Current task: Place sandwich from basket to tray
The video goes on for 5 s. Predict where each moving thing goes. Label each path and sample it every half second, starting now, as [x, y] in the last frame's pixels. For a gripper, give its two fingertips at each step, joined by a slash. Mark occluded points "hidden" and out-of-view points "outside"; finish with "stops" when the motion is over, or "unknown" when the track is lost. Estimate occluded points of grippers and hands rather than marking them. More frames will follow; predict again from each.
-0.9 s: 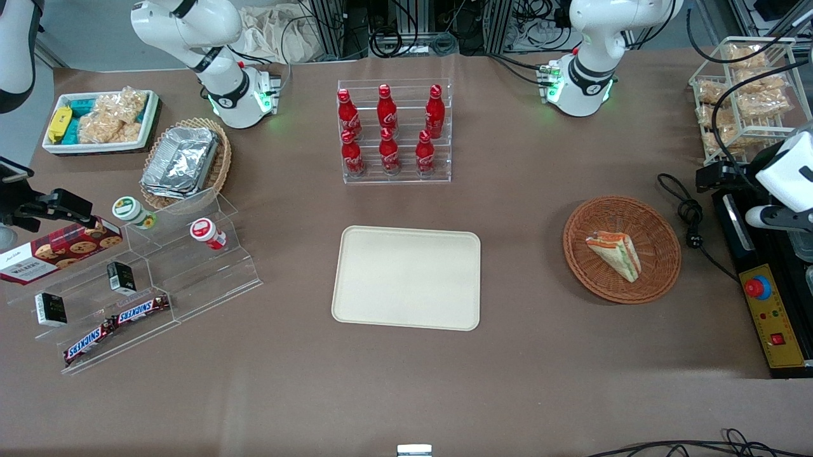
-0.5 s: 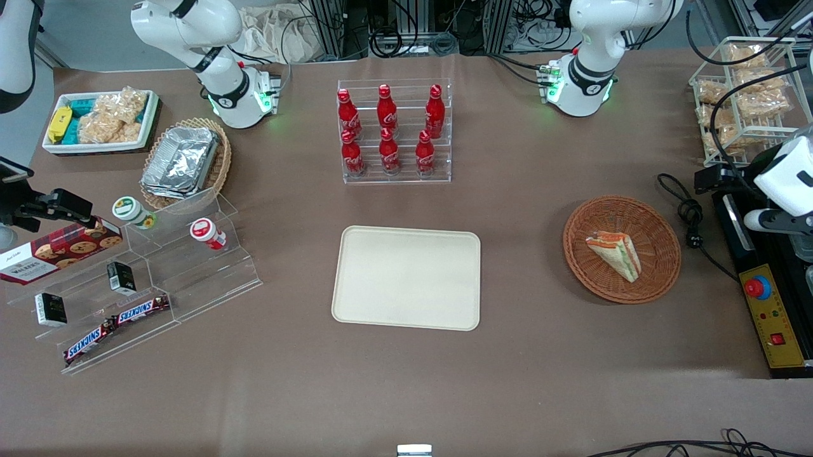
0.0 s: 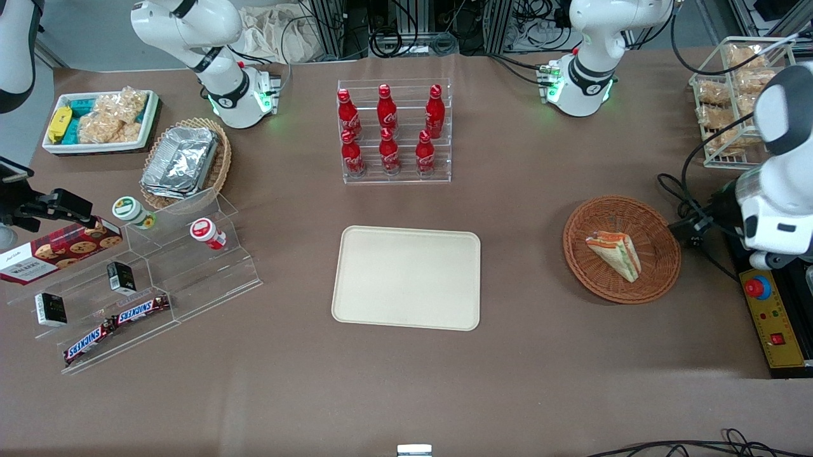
wrapped triangular sandwich: [616, 254] [616, 254] [616, 254] [616, 254] [616, 254] [616, 255] [640, 246] [595, 248] hidden hidden hidden
gripper: [676, 237]/[712, 212] [643, 260]/[658, 229] [630, 260]/[643, 230] [621, 265]/[634, 236] [617, 266]/[630, 239] [619, 261]/[624, 251] [645, 250]/[648, 245] [603, 244]/[608, 241] [492, 273]/[498, 271] [459, 285]/[465, 284] [449, 286]/[472, 282]

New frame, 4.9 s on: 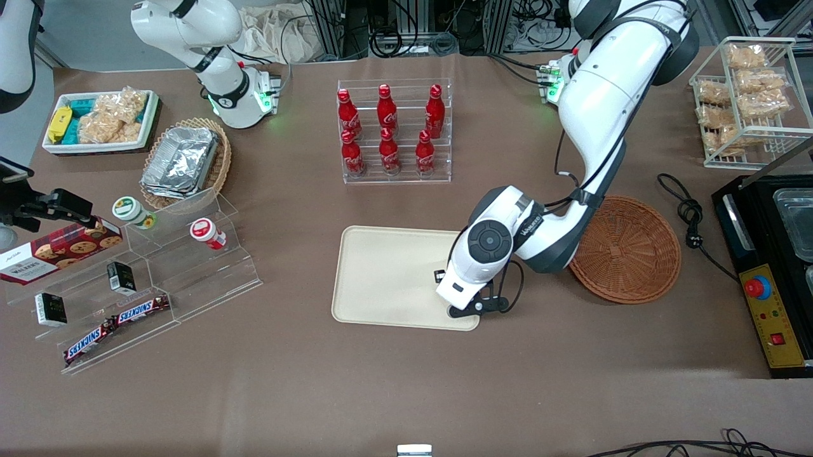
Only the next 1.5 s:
gripper: [452, 285]/[469, 282] [459, 299]/[495, 290] [564, 294]/[604, 275] [620, 241]/[665, 231]

